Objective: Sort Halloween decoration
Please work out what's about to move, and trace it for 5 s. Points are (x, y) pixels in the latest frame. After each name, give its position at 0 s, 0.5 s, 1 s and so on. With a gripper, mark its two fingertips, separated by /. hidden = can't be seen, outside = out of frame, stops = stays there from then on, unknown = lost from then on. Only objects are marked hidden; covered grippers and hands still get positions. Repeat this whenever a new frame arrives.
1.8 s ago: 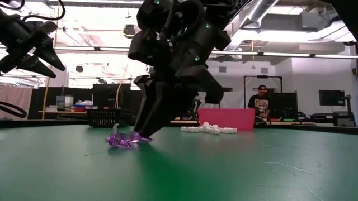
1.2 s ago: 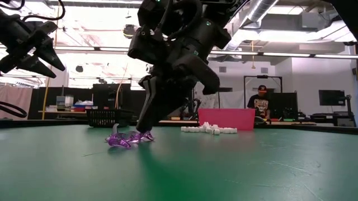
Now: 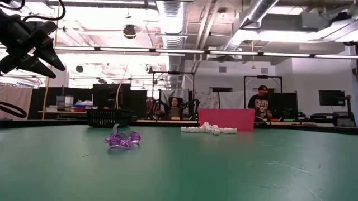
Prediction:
translucent purple claw: (132, 137) (132, 137) (132, 137) (132, 137) (132, 137) (132, 137) (132, 137) (132, 137) (132, 137) (135, 136) (147, 131)
robot's right gripper: outside outside outside (197, 77)/(201, 87) (136, 73)/(143, 86) (135, 76)/(141, 85) (116, 108)/(125, 112) (130, 121)/(137, 122) (125, 130)/(133, 131) (129, 132)/(135, 133) (144, 142)/(144, 142)

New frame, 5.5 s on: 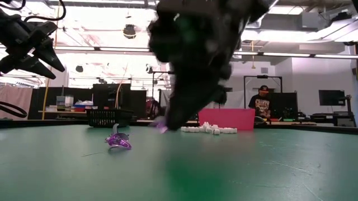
translucent purple claw: (160, 125) (282, 54) hidden hidden hidden hidden hidden hidden hidden hidden hidden
robot's right gripper: (170, 130)/(170, 130) (278, 60)/(278, 60) outside outside outside (236, 52)/(241, 66) (151, 74)/(153, 84) (111, 99)/(113, 103) (117, 138)/(115, 136) (126, 141)/(125, 140) (129, 142)/(129, 142)

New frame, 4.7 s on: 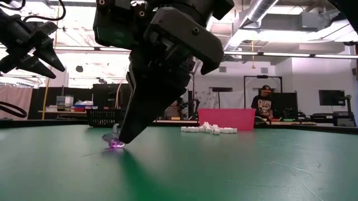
translucent purple claw: (114, 141) (124, 137) (131, 146) stops
robot's left gripper: (56, 77)/(64, 71) (56, 77)/(64, 71) (56, 77)/(64, 71) (56, 77)/(64, 71) (56, 77)/(64, 71) (56, 77)/(64, 71) (56, 77)/(64, 71) (61, 74)/(69, 66) stops
robot's right gripper: (126, 141)/(125, 140) (153, 146)/(153, 146) (172, 112)/(171, 113) (139, 101)/(139, 102) (150, 110)/(150, 111) (191, 109)/(189, 109) (227, 111)/(224, 112) (251, 119)/(249, 119) (239, 114)/(237, 115) (183, 73)/(183, 75) (136, 59)/(137, 60)

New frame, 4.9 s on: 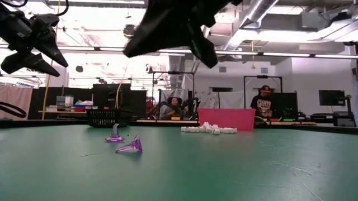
translucent purple claw: (131, 146) (131, 146) (131, 146) (131, 146) (134, 145) (131, 127) (251, 41) hidden hidden hidden hidden
robot's right gripper: (128, 51)/(129, 51) (140, 84)/(149, 88) (132, 114)/(158, 122) (131, 135)/(158, 141) (142, 145)/(154, 147) (145, 138)/(145, 138) (263, 47)/(263, 47) outside outside outside outside

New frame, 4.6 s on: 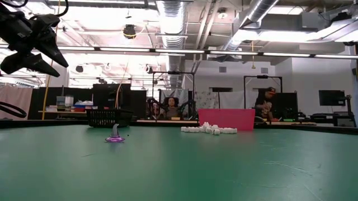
translucent purple claw: (115, 135) (115, 135) (115, 135) (115, 135) (114, 135) (111, 135) (107, 135) (101, 135) (101, 135) (101, 135) (106, 134)
robot's left gripper: (59, 75)/(67, 67) (60, 75)/(68, 66) (62, 73)/(68, 65) (73, 61)/(76, 52) (71, 64)/(74, 56) (71, 65)/(75, 57) (71, 65)/(75, 57) (70, 65)/(74, 57) (68, 67)/(73, 59) stops
robot's right gripper: outside outside (123, 50)/(131, 60) (111, 105)/(119, 108) (111, 126)/(118, 128) (111, 137)/(118, 138) (118, 128)/(118, 128) (195, 48)/(196, 50) (100, 89)/(122, 101) (76, 128)/(101, 134) (106, 136)/(107, 136)

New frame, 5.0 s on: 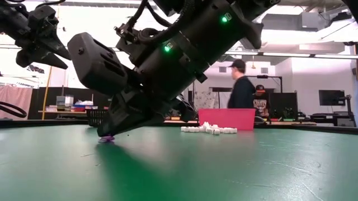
small white toy bone: (229, 131) (229, 131) (229, 131) (229, 131) (229, 131) (229, 131) (229, 131) (227, 131) (227, 131) (229, 131) (236, 131)
robot's left gripper: (68, 68)/(72, 60) (68, 68)/(72, 60) (67, 68)/(72, 61) (67, 69)/(72, 61) (66, 69)/(71, 61) (63, 72)/(69, 63) (64, 71)/(71, 63) (58, 76)/(66, 69) stops
robot's right gripper: (106, 136)/(107, 136) (183, 74)/(184, 74) outside outside outside (310, 49)/(314, 54) (249, 101)/(248, 103) (230, 130)/(227, 129) (221, 123)/(218, 122) (232, 132)/(229, 130) (233, 133)/(228, 131)

